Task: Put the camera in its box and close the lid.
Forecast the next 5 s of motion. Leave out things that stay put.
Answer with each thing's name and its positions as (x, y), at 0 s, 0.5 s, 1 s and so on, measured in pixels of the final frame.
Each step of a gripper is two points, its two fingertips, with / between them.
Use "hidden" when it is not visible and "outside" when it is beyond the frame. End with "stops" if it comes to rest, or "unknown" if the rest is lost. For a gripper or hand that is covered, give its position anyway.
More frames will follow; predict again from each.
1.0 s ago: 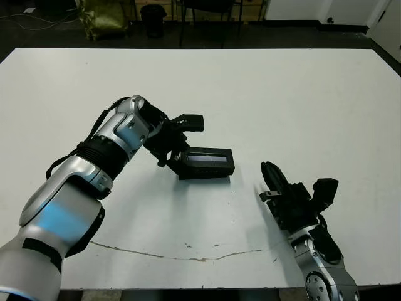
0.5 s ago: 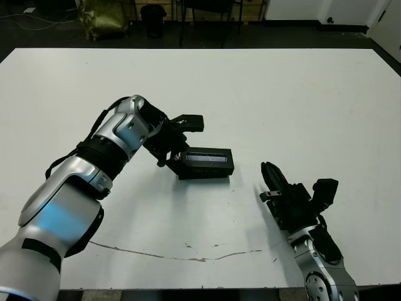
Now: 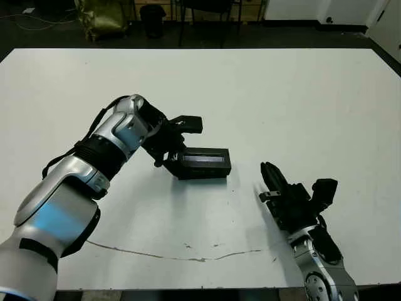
left gripper: (189, 176)/(193, 157) (187, 177)/(192, 157) (180, 181)/(189, 153) (176, 184)/(186, 149) (162, 180)/(172, 141) (148, 146)/(148, 112) (170, 109)/(159, 94) (206, 121)/(201, 116) (209, 123)/(205, 122) (204, 135)/(200, 134) (200, 150)/(196, 150)

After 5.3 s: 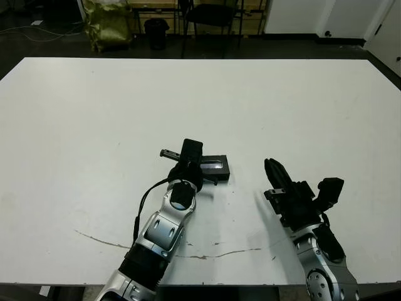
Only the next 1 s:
left gripper: (198, 160)/(194, 159) (162, 140)/(158, 139) (127, 120)/(121, 118)
right gripper: (266, 159)/(271, 158) (271, 153)/(277, 153) (276, 148)/(282, 147)

